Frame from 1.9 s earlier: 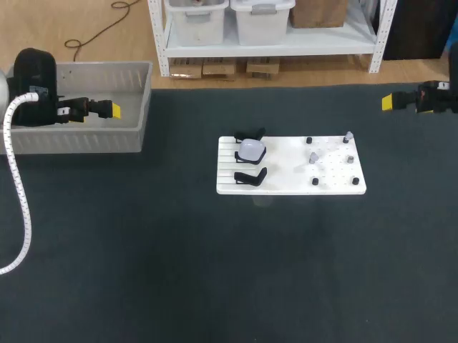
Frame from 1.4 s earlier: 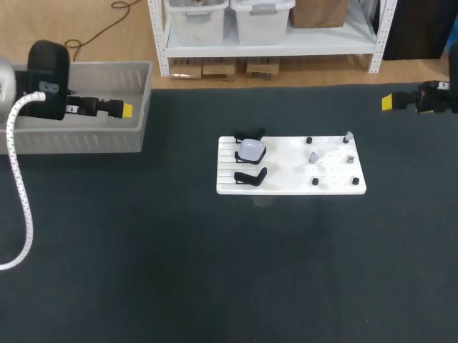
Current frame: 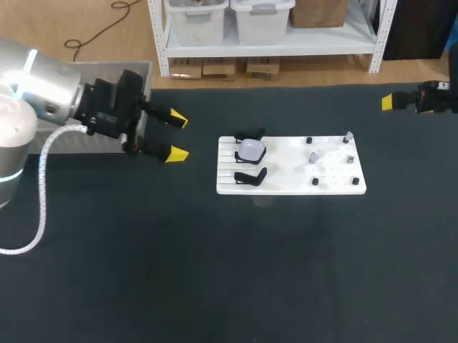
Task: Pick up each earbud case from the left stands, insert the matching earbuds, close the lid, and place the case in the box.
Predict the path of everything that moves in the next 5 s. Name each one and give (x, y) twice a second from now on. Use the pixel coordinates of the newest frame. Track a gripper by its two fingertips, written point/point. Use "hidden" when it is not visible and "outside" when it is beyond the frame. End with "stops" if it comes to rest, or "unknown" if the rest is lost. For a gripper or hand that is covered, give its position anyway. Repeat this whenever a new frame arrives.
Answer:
robot's left gripper: (184, 124)/(185, 154) (204, 123)/(203, 153) (207, 122)/(203, 149) (222, 125)/(219, 154) (233, 134)/(231, 160) (234, 135)/(234, 160) (239, 138)/(238, 163) (243, 135)/(241, 161) (242, 133)/(239, 160) (243, 140)/(239, 162) (245, 142)/(242, 163)

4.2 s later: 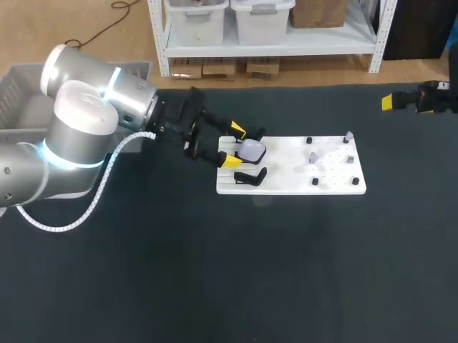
lavender earbud case: (251, 150) (251, 150) (251, 150) (251, 150) (251, 150) (251, 150) (251, 147) (250, 129) (249, 121) (247, 122) (250, 125)
robot's left gripper: (243, 135)/(239, 162) (243, 142)/(240, 163) (245, 143)/(243, 162) (247, 144)/(246, 158) (248, 144)/(247, 158) (250, 146)/(249, 158) (249, 148)/(249, 156) (249, 130)/(248, 138) (249, 121)/(247, 129) (247, 122)/(246, 131) (253, 126)/(252, 134)

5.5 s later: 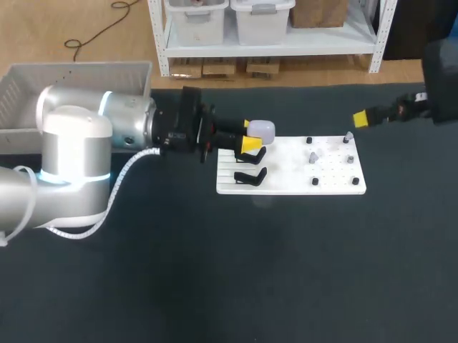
robot's right gripper: (358, 121)/(388, 117) (325, 144)/(354, 136) (284, 150)/(314, 142) (266, 153)/(295, 148) (261, 150)/(290, 146) (263, 144)/(293, 142) (264, 142)/(294, 140) (263, 131)/(294, 130) (286, 102)/(319, 94) (321, 127)/(358, 114) (331, 140)/(372, 125)

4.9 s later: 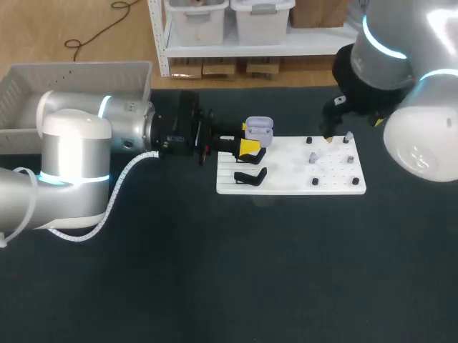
robot's right gripper: (330, 139)/(371, 124) (329, 141)/(371, 124) (337, 142)/(377, 120) (343, 137)/(380, 117) (339, 144)/(371, 124) (348, 142)/(363, 133) (348, 141)/(361, 133) (348, 140)/(358, 135) (348, 141)/(358, 135) (349, 140)/(356, 136) (357, 124)/(364, 121)

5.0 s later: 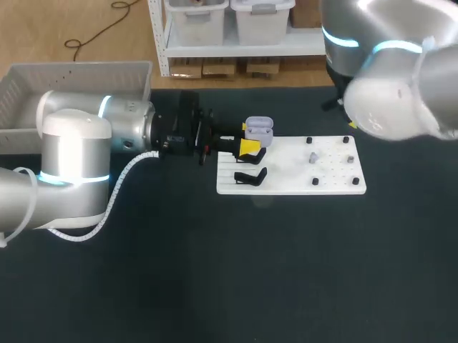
lavender earbud: hidden (323, 111) (320, 111) (309, 109) (296, 107) (283, 104) (276, 106) (269, 107) (262, 108) (261, 118) (261, 124)
robot's right gripper: (357, 124)/(364, 121) (326, 116)/(335, 114) (318, 116)/(327, 115) (308, 106)/(318, 104) (286, 110)/(295, 110) (281, 108)/(290, 108) (274, 115)/(282, 116) (268, 111)/(276, 112) (262, 111)/(270, 112) (262, 122)/(269, 123) (261, 127)/(269, 128)

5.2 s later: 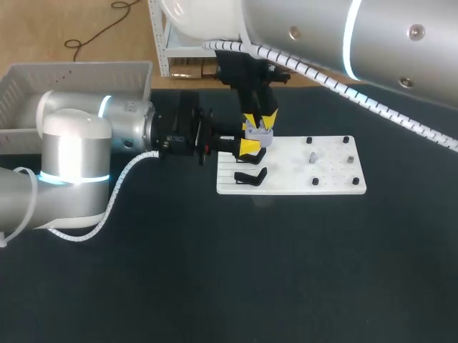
robot's right gripper: (262, 128)/(269, 129) (263, 130)/(270, 130) (255, 125)/(276, 128) (265, 89)/(292, 92) (313, 99)/(366, 104) (326, 94)/(379, 110) (328, 91)/(376, 117) (338, 86)/(385, 110) (324, 114)/(371, 130) (310, 128)/(354, 143) (309, 126)/(353, 141)

